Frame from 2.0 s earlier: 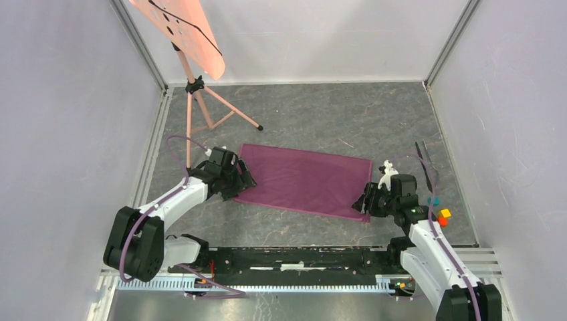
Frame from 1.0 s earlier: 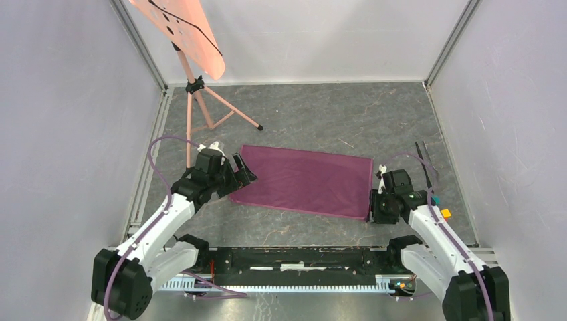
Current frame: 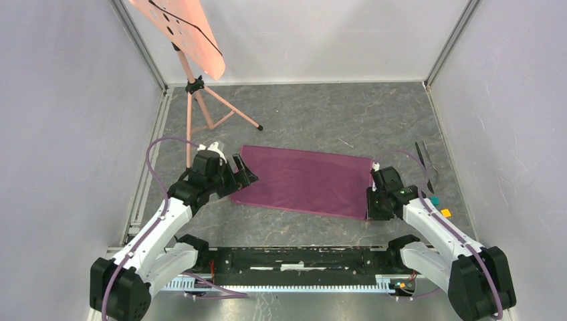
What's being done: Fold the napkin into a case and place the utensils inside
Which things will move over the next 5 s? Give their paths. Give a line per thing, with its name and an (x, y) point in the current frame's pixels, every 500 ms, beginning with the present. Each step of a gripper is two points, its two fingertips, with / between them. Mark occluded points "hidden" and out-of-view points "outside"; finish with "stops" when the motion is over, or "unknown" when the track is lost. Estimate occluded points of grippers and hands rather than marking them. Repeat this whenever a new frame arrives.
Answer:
robot's left gripper: (238, 187)/(257, 178) (238, 189)/(256, 180) (242, 193)/(260, 184) (235, 202)/(254, 192) (246, 167)/(263, 155) (243, 159)/(260, 147) (243, 157)/(260, 146) (250, 152)/(266, 140) (246, 155)/(263, 143) (240, 153)/(259, 151) (230, 163)/(251, 165)
robot's right gripper: (366, 218)/(370, 218) (365, 217)/(372, 217) (350, 203)/(359, 203) (354, 199)/(371, 200) (348, 162)/(360, 164) (353, 163)/(364, 165) (347, 154)/(359, 156) (350, 157)/(362, 160) (351, 158)/(370, 157) (360, 177)/(376, 177) (367, 193)/(379, 193)

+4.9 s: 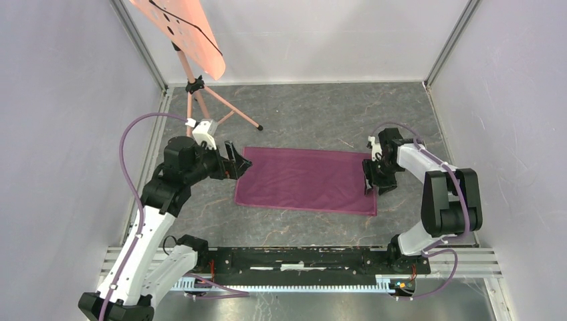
purple cloth napkin: (307, 180) (307, 180) (307, 180) (308, 180) (314, 181) (304, 181) (296, 181) (291, 181) stops
robot's right gripper: (366, 193)/(378, 193) (365, 187)/(377, 187) (367, 188)/(375, 188) (373, 188)/(373, 188) (390, 183)/(390, 183) (344, 176)/(344, 176) (288, 180)/(288, 180) (274, 177)/(274, 177) (269, 178)/(269, 178) stops

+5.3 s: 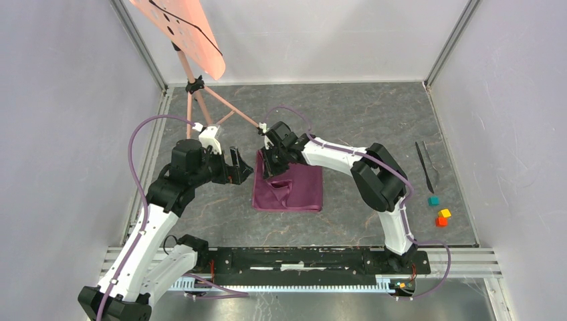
robot's left gripper: (231, 167)/(252, 169) (231, 167)/(252, 169) (231, 167)/(252, 170) (231, 168)/(252, 170) (231, 168)/(252, 170) (231, 168)/(252, 170) (231, 168)/(252, 170) (231, 168)/(252, 170) (231, 168)/(252, 169) (231, 168)/(252, 170) (259, 187)/(267, 187)
robot's right gripper: (265, 178)/(265, 178) (254, 176)/(263, 173) (282, 185)/(293, 182) (283, 186)/(290, 185) (285, 184)/(291, 183) (284, 182)/(289, 182) (284, 178)/(288, 178) (282, 179)/(286, 179) (260, 193)/(263, 193) (275, 190)/(281, 188) (298, 200)/(304, 197)

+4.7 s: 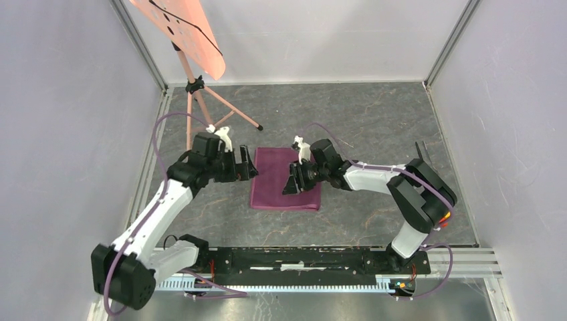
robot's left gripper: (237, 175)/(257, 173) (264, 192)/(266, 192) (259, 194)/(261, 194) (262, 192)/(263, 191) (255, 201)/(267, 198) (255, 160)/(269, 154) (265, 155)/(277, 150) (264, 159)/(276, 153) (262, 160)/(275, 153) (264, 156)/(276, 149) (257, 160)/(271, 151)
robot's right gripper: (283, 192)/(289, 190) (303, 203)/(310, 197) (301, 206)/(310, 199) (312, 211)/(321, 205) (314, 190)/(326, 184) (295, 162)/(304, 161) (293, 160)/(301, 159) (298, 159)/(307, 159) (305, 160)/(313, 159) (300, 157)/(308, 157) (309, 155)/(319, 154)

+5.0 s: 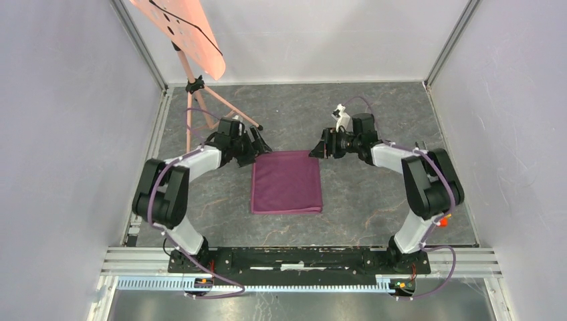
purple cloth napkin: (286, 182) (286, 182) (287, 183) (297, 178) (303, 177) (310, 180) (318, 184) stops
robot's left gripper: (256, 160)/(271, 151) (259, 193)/(274, 184) (256, 199)/(272, 190) (262, 183)/(279, 175) (273, 175)/(292, 171) (279, 184)/(298, 182) (307, 212)/(326, 213) (299, 211)/(318, 212) (297, 211)/(316, 212) stops
robot's right gripper: (309, 155)/(319, 154) (302, 207)/(310, 204) (307, 211)/(315, 207) (320, 166)/(335, 161) (318, 182)/(320, 181) (332, 172)/(336, 171) (330, 167)/(338, 164) (344, 196)/(353, 196) (352, 199)/(360, 199) (352, 204)/(359, 204) (352, 204)/(356, 204)

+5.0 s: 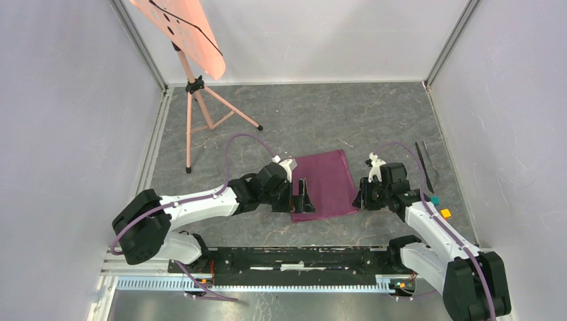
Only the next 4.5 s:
robot's left gripper: (295, 210)/(314, 210) (283, 208)/(299, 208) (283, 215)/(293, 214) (286, 217)/(292, 216) (287, 217)/(292, 216) (288, 217)/(291, 217) (288, 218)/(291, 217) (288, 218)/(291, 217) (275, 219)/(283, 218) (282, 175)/(291, 172)
robot's right gripper: (352, 204)/(356, 203) (341, 196)/(341, 196) (302, 174)/(302, 174) (291, 167)/(291, 167) (288, 165)/(288, 165) (286, 163)/(286, 163) (285, 164)/(285, 164) (284, 163)/(284, 163) (285, 160)/(292, 159) (317, 153)/(321, 154)

